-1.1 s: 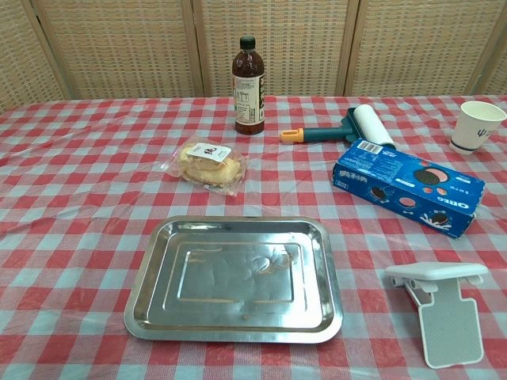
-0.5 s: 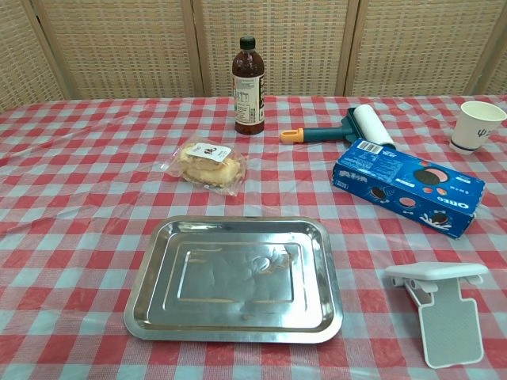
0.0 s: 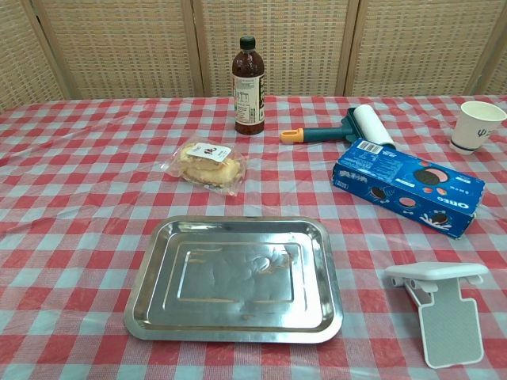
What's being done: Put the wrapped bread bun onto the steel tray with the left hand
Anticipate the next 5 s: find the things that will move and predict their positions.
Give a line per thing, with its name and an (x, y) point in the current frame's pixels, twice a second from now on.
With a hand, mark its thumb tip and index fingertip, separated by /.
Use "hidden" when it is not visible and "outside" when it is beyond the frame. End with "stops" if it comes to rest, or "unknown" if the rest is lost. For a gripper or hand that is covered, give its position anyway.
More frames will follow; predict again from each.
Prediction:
wrapped bread bun: (208, 165) (208, 165) (208, 165) (208, 165) (208, 166) (209, 164) (211, 162) (182, 207) (205, 257) (216, 282) (216, 282)
left five-fingered robot hand: outside (63, 160)/(109, 78) (143, 171)/(190, 105) (195, 178)/(234, 124) (208, 177)/(239, 133) (213, 179)/(237, 143) (215, 177)/(241, 139) (181, 226)/(220, 186) (181, 276)/(246, 214) (181, 246)/(251, 160) (30, 198)/(62, 108)

